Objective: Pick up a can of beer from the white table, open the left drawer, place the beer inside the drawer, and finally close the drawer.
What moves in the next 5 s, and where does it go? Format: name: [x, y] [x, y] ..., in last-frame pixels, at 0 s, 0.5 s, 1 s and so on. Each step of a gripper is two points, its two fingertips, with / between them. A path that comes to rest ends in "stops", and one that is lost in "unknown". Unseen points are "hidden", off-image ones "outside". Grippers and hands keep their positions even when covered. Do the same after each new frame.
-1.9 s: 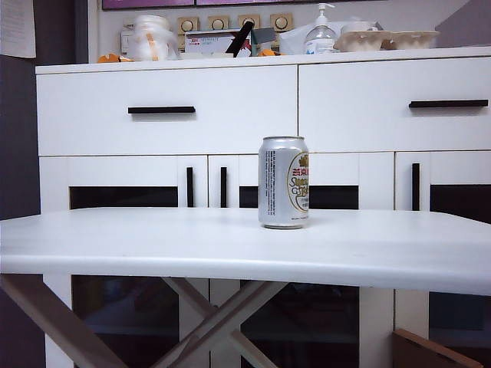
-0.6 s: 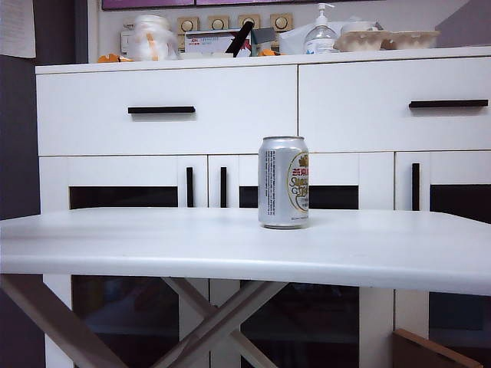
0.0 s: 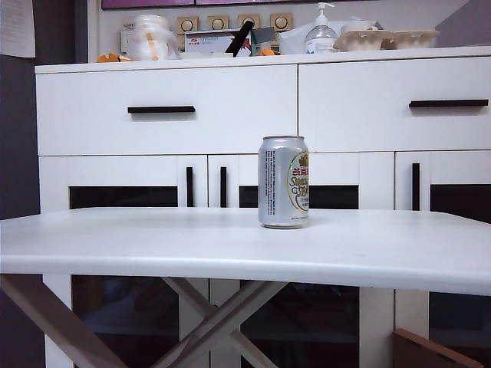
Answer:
silver beer can: [284, 182] [284, 182] [284, 182] [284, 182] [283, 182] [286, 163] [323, 77] [345, 21] [346, 16] stops
robot's left gripper: outside outside outside outside outside outside outside outside [131, 58]/[131, 51] [155, 86]/[151, 39] [169, 107]/[167, 65]
robot's right gripper: outside [265, 24]/[309, 47] [254, 87]/[297, 101] [244, 145]/[286, 154] [238, 184]/[280, 190] [247, 167]/[277, 173] [287, 56]/[322, 69] [303, 12]/[338, 28] [302, 2]/[337, 18] stops

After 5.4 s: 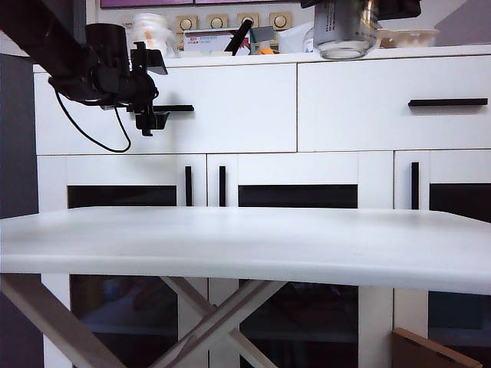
robot's left gripper: [166, 112]/[165, 73] [167, 113]/[167, 93] [167, 111]/[167, 107] [170, 110]/[170, 105] [169, 110]/[170, 105] [163, 114]/[162, 81] [163, 121]/[163, 88] [164, 122]/[163, 89] [171, 110]/[171, 106] stops

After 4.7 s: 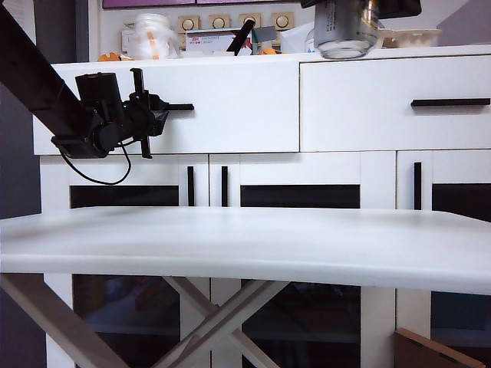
silver beer can: [347, 12] [348, 12] [345, 12] [350, 10] [370, 3] [375, 1] [375, 1] [375, 1] hidden hidden hidden
white drawer with black handle: [166, 109] [163, 107] [157, 101] [149, 91] [144, 82] [139, 74] [137, 71] stops
robot's left gripper: [170, 107]/[169, 102] [167, 108]/[166, 103] [158, 102]/[157, 97] [131, 92]/[130, 87] [105, 80]/[105, 74] [74, 67]/[73, 59] [55, 59]/[55, 50] [59, 86]/[55, 16] [96, 46]/outside outside outside
robot's right gripper: [304, 3]/[338, 18] [304, 3]/[339, 18] [302, 3]/[337, 18] outside/[339, 14] outside outside outside outside outside outside outside

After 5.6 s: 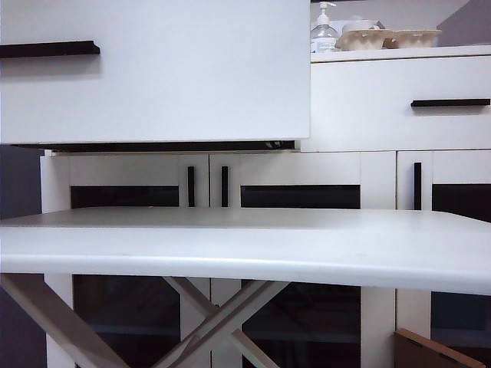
robot's right gripper: outside outside outside [193, 1]/[223, 16] [190, 14]/[221, 29] [183, 5]/[218, 24] outside [201, 3]/[202, 3] outside outside outside

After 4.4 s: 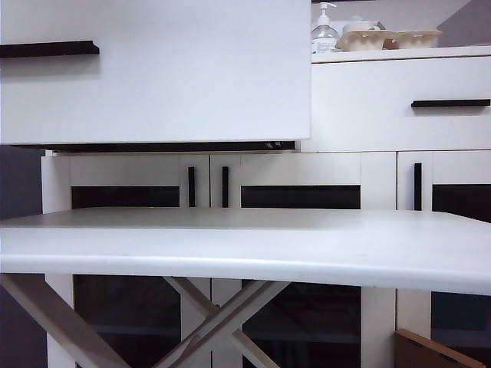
white drawer with black handle: [135, 70] [135, 70] [135, 70] [136, 71] [138, 73] [140, 76] [142, 79] [143, 82] [145, 88] [148, 95] [151, 101]
robot's left gripper: outside outside [75, 0]/outside [77, 8]/[80, 8] [96, 25]/[99, 24] [105, 29]/[108, 29] [119, 44]/[122, 44] [122, 47]/[125, 47] [137, 46]/[139, 46] [149, 57]/[151, 57] [141, 76]/[143, 76]

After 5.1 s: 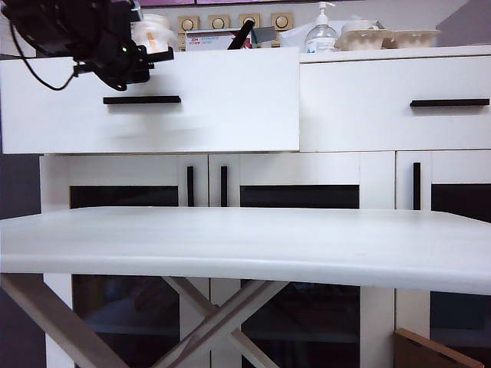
white drawer with black handle: [152, 102] [159, 107] [165, 109] stops
robot's left gripper: [144, 77]/[146, 77] [159, 85]/[161, 85] [165, 88]/[167, 88] [166, 91]/[168, 90] [149, 8]/[151, 8] outside outside outside outside outside outside

